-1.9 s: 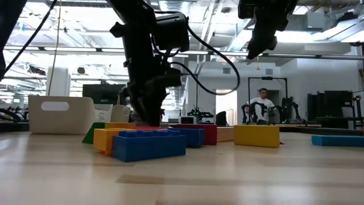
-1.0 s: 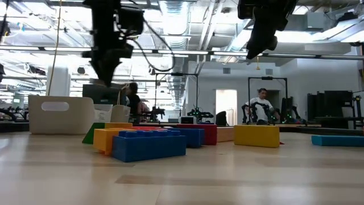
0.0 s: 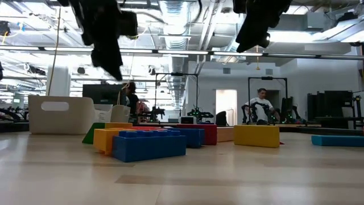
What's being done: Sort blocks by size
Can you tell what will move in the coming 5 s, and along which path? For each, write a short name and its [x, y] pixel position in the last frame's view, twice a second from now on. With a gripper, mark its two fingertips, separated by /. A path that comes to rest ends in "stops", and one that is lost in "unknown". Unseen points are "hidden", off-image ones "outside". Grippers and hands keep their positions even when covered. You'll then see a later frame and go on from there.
large blue toy brick: [183, 138] [183, 138] [183, 138] [183, 138] [183, 138] [183, 138] [183, 138] [193, 138] [204, 139] [216, 140] [216, 140]
robot's left gripper: [121, 80]/[122, 69] [102, 121]/[112, 116] [113, 127]/[132, 119] [111, 132]/[128, 127] [116, 131]/[128, 126] [135, 119]/[143, 112] [105, 116]/[114, 115] [119, 115]/[117, 114] [121, 128]/[111, 129] [130, 113]/[125, 112] [138, 110]/[127, 106]

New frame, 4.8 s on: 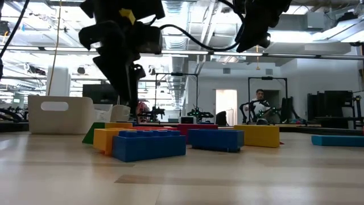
small blue block: [127, 130] [127, 130] [132, 128] [142, 126] [142, 112] [138, 95] hidden hidden hidden hidden hidden
dark red rectangular block: [197, 134] [197, 134] [200, 134] [208, 134] [212, 134] stops
bright red toy brick: [152, 136] [152, 136] [155, 136] [162, 136] [166, 136] stops
robot's left gripper: [134, 106]/[127, 102] [137, 127]/[123, 128] [130, 130]/[117, 131] [146, 126]/[137, 127] [143, 117]/[140, 117] [130, 90]/[136, 92] [105, 93]/[116, 97] [139, 93]/[152, 90] [160, 111]/[176, 107] [160, 125]/[176, 125] [156, 131]/[168, 132]
robot's right gripper: [237, 43]/[238, 53] [235, 41]/[237, 52] [235, 41]/[237, 52] [235, 41]/[237, 52] [241, 43]/[243, 53] [243, 38]/[248, 46] stops

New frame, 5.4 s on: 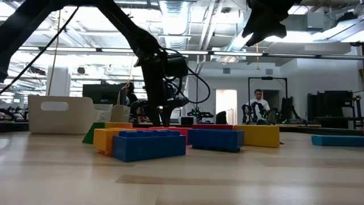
long gray block: hidden [146, 101] [101, 87] hidden hidden hidden hidden hidden hidden hidden hidden
green triangular block: [96, 134] [96, 134] [96, 134] [96, 134] [96, 134] [96, 134] [96, 134] [98, 132] [129, 98] [121, 98] hidden
robot's left gripper: [160, 130]/[165, 130] [155, 87]/[159, 87] [93, 86]/[98, 86] [83, 88]/[99, 83] [90, 92]/[75, 79] [99, 123]/[72, 121] [114, 139]/[85, 142] [103, 137]/[92, 138] [129, 93]/[131, 93] [118, 95]/[125, 95] [115, 103]/[128, 102]
robot's right gripper: [242, 38]/[247, 46] [242, 38]/[247, 46] [239, 36]/[243, 44] [235, 34]/[240, 42] [235, 34]/[240, 42] [235, 31]/[240, 40] [236, 30]/[240, 39] [236, 30]/[240, 39] [235, 31]/[240, 40] [235, 29]/[239, 38] [236, 25]/[241, 36]

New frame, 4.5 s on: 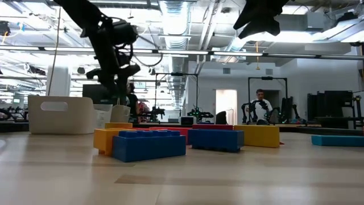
red triangular block: [267, 138] [267, 138] [267, 138] [267, 138] [267, 138] [267, 138] [266, 138] [248, 109] [206, 39] [201, 34] [203, 31]
robot's left gripper: [118, 95]/[125, 95] [115, 103]/[128, 102] [152, 92]/[161, 83] [148, 87]/[160, 78] [132, 57]/[143, 48] [114, 51]/[126, 44] [113, 51]/[125, 44] [109, 54]/[121, 48] [147, 54]/[156, 45] [192, 51]/[204, 42] [200, 51]/[214, 41]
robot's right gripper: [235, 29]/[239, 38] [236, 25]/[241, 36] [243, 54]/[245, 62] [265, 92]/[260, 99] [259, 112]/[253, 119] [256, 131]/[251, 133] [251, 147]/[246, 147] [241, 120]/[240, 123] [200, 32]/[203, 42] [197, 27]/[199, 38] [199, 29]/[203, 39]

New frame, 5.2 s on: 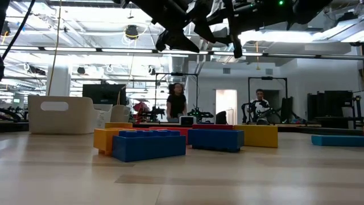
red triangular block: [203, 31] [203, 28] [212, 20] [216, 20] [169, 40] hidden [90, 104] hidden hidden hidden hidden
robot's left gripper: [200, 50]/[214, 41] [213, 46]/[225, 33] [219, 35]/[228, 18] [225, 26]/[230, 15] [207, 46]/[211, 39] [98, 81]/[102, 81] [80, 85]/[87, 87] [131, 87]/[142, 82] [131, 86]/[142, 80] [131, 88]/[141, 82] [135, 68]/[140, 61]
robot's right gripper: [198, 28]/[201, 38] [196, 20]/[197, 32] [208, 6]/[207, 18] [210, 2]/[207, 15] [219, 10]/[217, 26] [231, 33]/[231, 46] [235, 38]/[236, 52] [243, 66]/[244, 76] [308, 73]/[291, 86] [262, 103]/[253, 113] [246, 143]/[247, 144]

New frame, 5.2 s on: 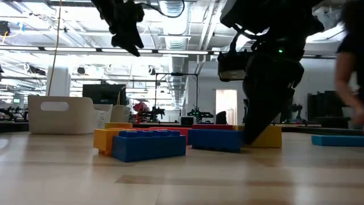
yellow rectangular block: [259, 137] [231, 93] [204, 48] [181, 28] [175, 24] [160, 32] [140, 42] [121, 52] [75, 95] [62, 109] [61, 110]
robot's left gripper: [139, 56]/[142, 49] [145, 64]/[148, 54] [167, 50]/[169, 36] [176, 56]/[179, 42] [185, 44]/[188, 31] [186, 35]/[188, 27] [184, 40]/[186, 32] [124, 67]/[128, 65] [69, 99]/[73, 98] [92, 87]/[100, 81] [113, 76]/[122, 69]
robot's right gripper: [248, 145]/[249, 145] [240, 109]/[240, 113] [195, 45]/[196, 54] [171, 12]/[172, 23] [167, 14]/[169, 25] [167, 14]/[169, 25] [183, 21]/[185, 38] [198, 36]/[201, 50] [196, 46]/[202, 60] [241, 71]/[238, 83] [242, 116]/[232, 116]

